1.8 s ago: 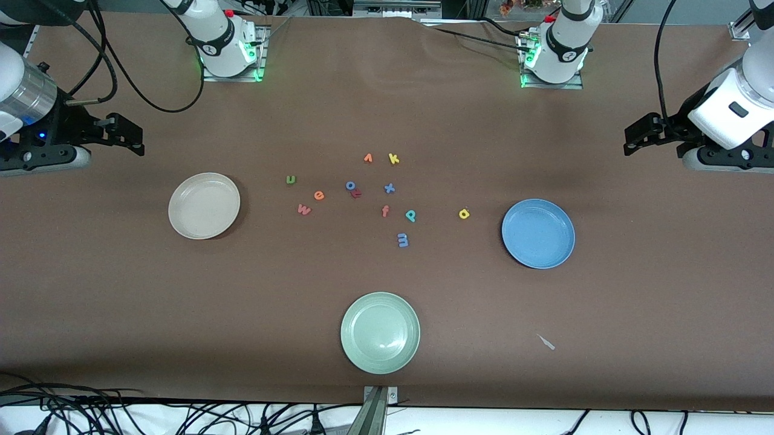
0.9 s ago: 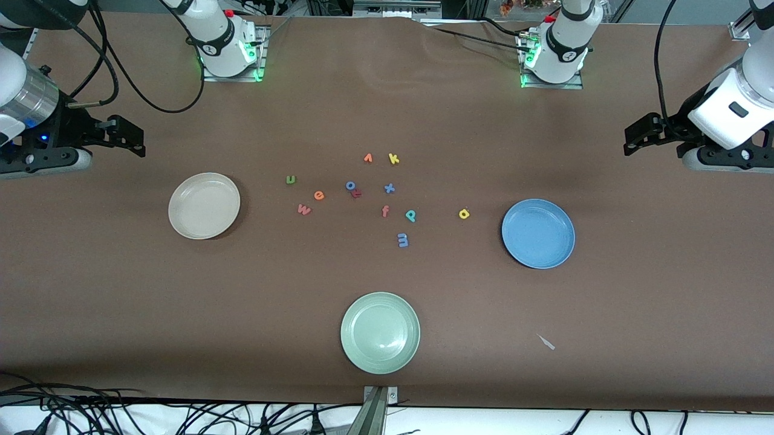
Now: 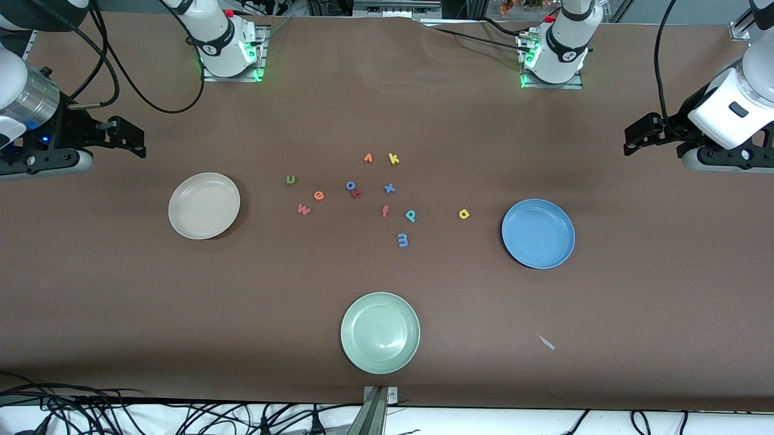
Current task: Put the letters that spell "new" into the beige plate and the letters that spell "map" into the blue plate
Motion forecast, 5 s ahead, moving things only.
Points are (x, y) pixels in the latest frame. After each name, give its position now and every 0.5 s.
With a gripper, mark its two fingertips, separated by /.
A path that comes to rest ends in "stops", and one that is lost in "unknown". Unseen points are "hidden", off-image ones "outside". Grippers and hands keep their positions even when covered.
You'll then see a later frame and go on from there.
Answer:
robot's right gripper: (95, 158)/(143, 153) (96, 159)/(144, 153) (98, 159)/(146, 154) (99, 159)/(146, 154) (100, 159)/(147, 154) (100, 159)/(148, 153) (101, 158)/(148, 152) (101, 158)/(148, 152) (102, 158)/(148, 152) (103, 158)/(149, 152) (122, 166)/(167, 160)

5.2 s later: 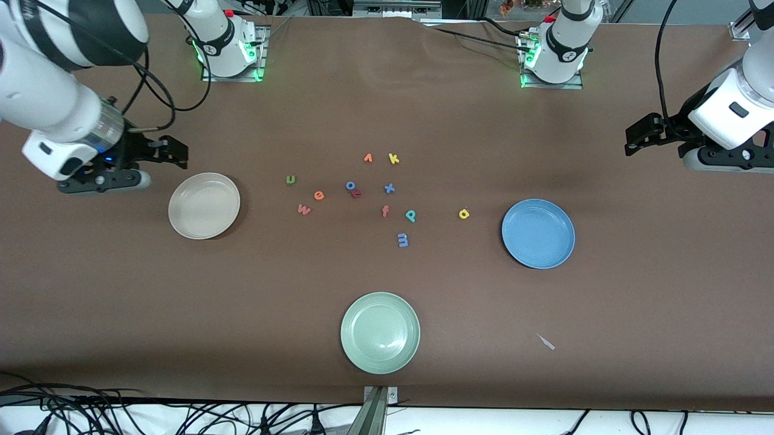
robot's left gripper: (628, 151)/(677, 152) (628, 151)/(677, 152) (628, 151)/(677, 152) (628, 151)/(677, 152) (608, 157)/(655, 161) (547, 194)/(588, 201) (485, 211)/(523, 216) (470, 224)/(504, 219) (462, 228)/(493, 217) (458, 230)/(487, 217) (452, 228)/(479, 216)
robot's right gripper: (139, 169)/(183, 164) (177, 175)/(218, 170) (219, 171)/(256, 169) (247, 169)/(282, 168) (262, 170)/(294, 169) (276, 172)/(306, 170) (281, 177)/(309, 173) (276, 181)/(302, 177) (283, 181)/(299, 178) (288, 181)/(296, 179) (269, 189)/(278, 187)

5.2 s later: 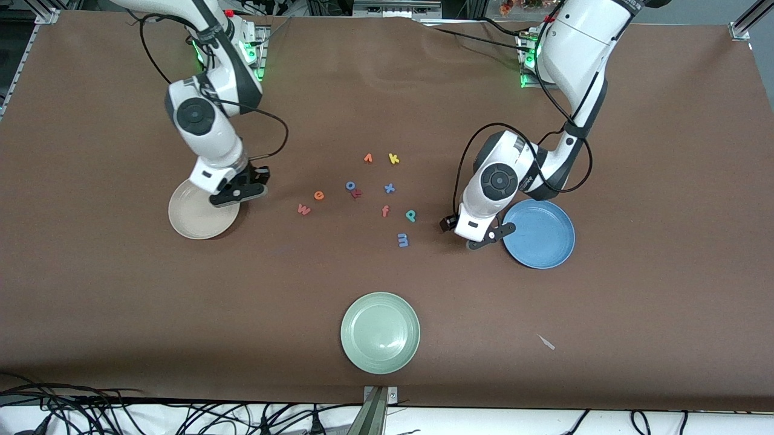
red letter w: (304, 209) (304, 209) (304, 209) (304, 209) (304, 209) (304, 209) (304, 210) (290, 212) (250, 204) (210, 188) (215, 188)
robot's left gripper: (449, 226)/(475, 214) (449, 227)/(475, 215) (448, 226)/(474, 214) (446, 223)/(469, 213) (449, 219)/(466, 211) (454, 217)/(462, 213) (460, 219)/(469, 215) (505, 228)/(515, 225) (543, 237)/(552, 235) (528, 236)/(549, 233) (492, 226)/(525, 226)
robot's right gripper: (250, 193)/(259, 191) (193, 204)/(203, 200) (198, 204)/(213, 199) (243, 207)/(263, 202) (278, 208)/(300, 210) (291, 208)/(313, 212) (295, 209)/(316, 212) (301, 210)/(313, 212) (239, 208)/(253, 207) (198, 184)/(211, 181) (200, 186)/(223, 182)

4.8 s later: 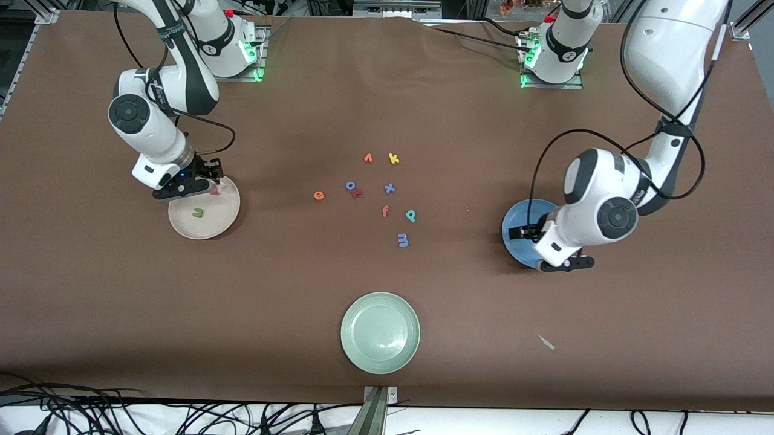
orange letter e: (319, 195) (319, 195) hidden hidden hidden hidden hidden (200, 196) (194, 198) stops
robot's left gripper: (513, 234)/(545, 231) (462, 216)/(496, 220) (434, 209)/(466, 216) (407, 208)/(438, 214) (400, 214)/(431, 217) (402, 218)/(431, 221) (404, 218)/(429, 221) (405, 214)/(429, 217) (406, 214)/(425, 216) (410, 214)/(419, 216) (457, 227)/(467, 230)
robot's right gripper: (196, 186)/(216, 181) (230, 185)/(254, 182) (290, 188)/(313, 188) (306, 193)/(328, 194) (310, 196)/(329, 197) (314, 199)/(323, 199) (260, 202)/(271, 201) (182, 187)/(196, 183) (178, 190)/(207, 182) (161, 176)/(195, 169) (131, 167)/(176, 158)

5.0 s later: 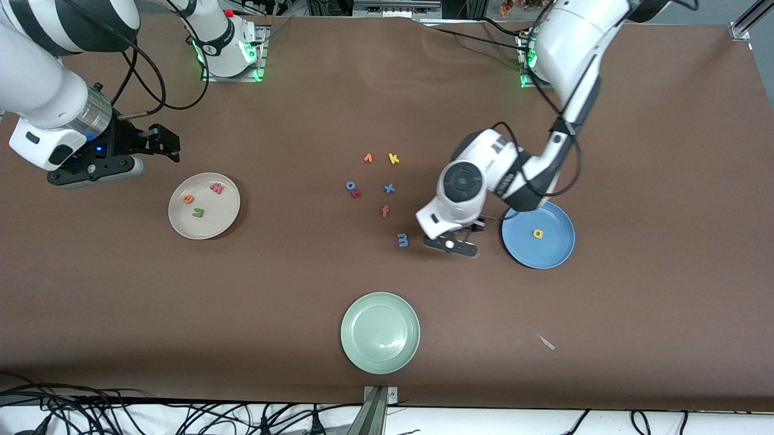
robot's left gripper: (451, 226)/(462, 228) (513, 236)/(523, 240) (515, 228)/(532, 234) (480, 227)/(515, 235) (437, 233)/(472, 234) (406, 238)/(439, 235) (388, 238)/(419, 237) (398, 241)/(408, 241) (417, 248)/(426, 247) (475, 242)/(485, 244) (523, 238)/(533, 241)
robot's right gripper: (131, 167)/(176, 158) (134, 168)/(179, 158) (132, 168)/(178, 158) (115, 162)/(161, 154) (90, 155)/(138, 148) (81, 152)/(131, 145) stops

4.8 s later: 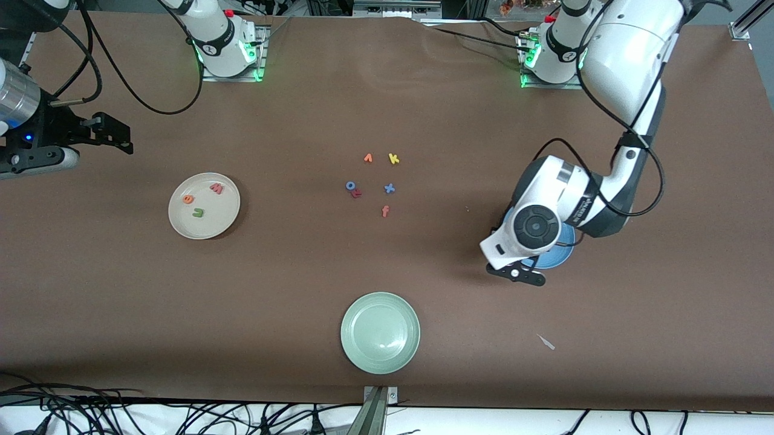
robot's left gripper: (510, 240)/(521, 242) (534, 235)/(543, 237) (531, 231)/(562, 238) (555, 212)/(599, 217) (603, 193)/(652, 196) (626, 174)/(675, 175) (626, 165)/(672, 166) (632, 165)/(679, 166) (628, 164)/(676, 165) stops

